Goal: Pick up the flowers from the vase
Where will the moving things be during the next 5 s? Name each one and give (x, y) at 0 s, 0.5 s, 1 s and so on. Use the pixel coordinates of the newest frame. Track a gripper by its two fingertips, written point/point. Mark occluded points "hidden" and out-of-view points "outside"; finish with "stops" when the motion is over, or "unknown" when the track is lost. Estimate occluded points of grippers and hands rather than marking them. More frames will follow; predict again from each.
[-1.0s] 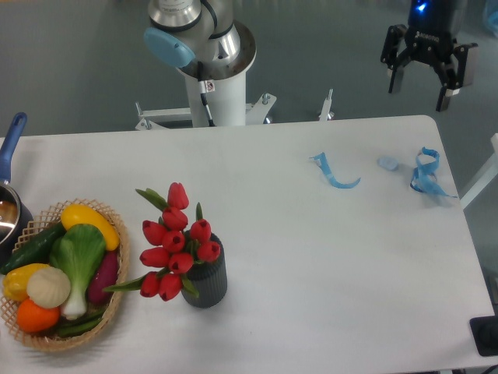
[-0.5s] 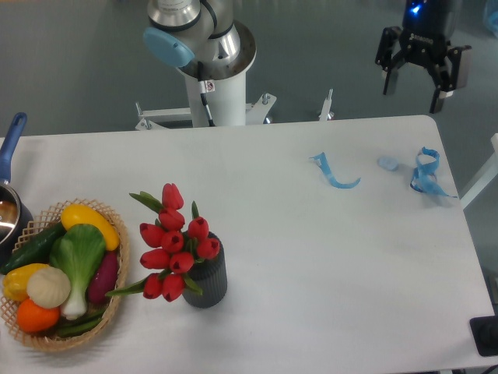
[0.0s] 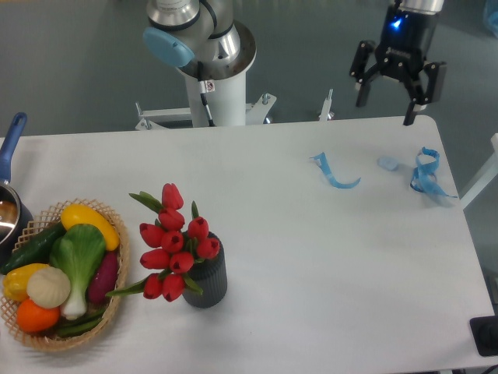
red tulip bouquet: (176, 250) (176, 250) (176, 250) (176, 250) (176, 250) (176, 250) (176, 251) (177, 252) (177, 236) (177, 213) (206, 181)
gripper: (406, 122)/(362, 106) (350, 154)/(305, 132) (306, 196)/(264, 171) (249, 239)/(216, 206) (234, 248)/(200, 212) (226, 264)/(194, 228) (207, 278)/(178, 239) (192, 270)/(180, 254) (193, 259)/(182, 246) (183, 233)/(170, 220) (206, 209)/(189, 196)

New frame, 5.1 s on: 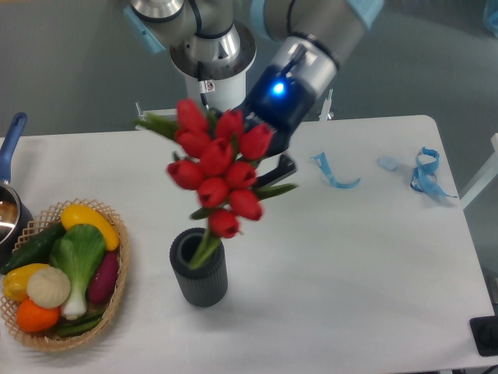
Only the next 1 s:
red tulip bouquet: (217, 174) (366, 148) (416, 152)
gripper: (222, 202)/(204, 189) (360, 176)/(339, 167) (411, 182)/(390, 176)

